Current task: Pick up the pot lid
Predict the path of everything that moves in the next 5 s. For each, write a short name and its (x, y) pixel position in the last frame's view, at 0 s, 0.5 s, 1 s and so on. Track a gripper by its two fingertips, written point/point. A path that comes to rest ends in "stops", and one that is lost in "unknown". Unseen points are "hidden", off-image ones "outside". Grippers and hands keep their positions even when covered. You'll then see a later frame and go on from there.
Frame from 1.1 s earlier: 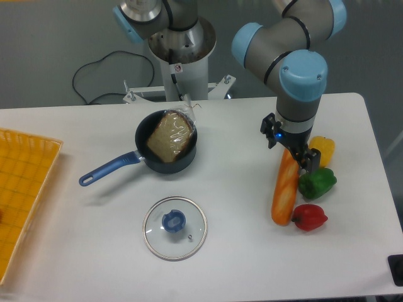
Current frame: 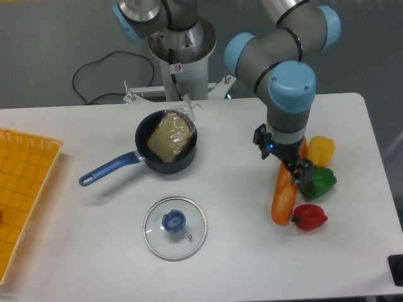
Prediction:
gripper: (294, 181)/(267, 158) (280, 198)/(250, 178) (264, 202)/(231, 189) (239, 208)/(205, 198) (209, 214)/(176, 204) (201, 214)/(168, 203) (192, 216)/(160, 208) (191, 218)/(158, 211) (191, 222)/(158, 215) stops

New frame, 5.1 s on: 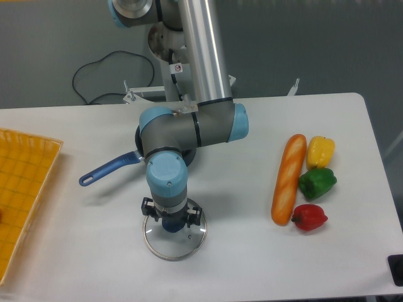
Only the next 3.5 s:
glass pot lid with blue knob: (175, 228) (174, 229) (172, 229) (171, 229) (175, 225) (185, 217) (201, 206) (217, 198)
gripper: (189, 224)/(159, 219) (185, 226)/(161, 222) (179, 226)/(162, 224) (178, 226)/(164, 224) (180, 222)/(165, 220) (191, 212)/(176, 209) (205, 204)/(192, 197) (225, 196)/(213, 187)

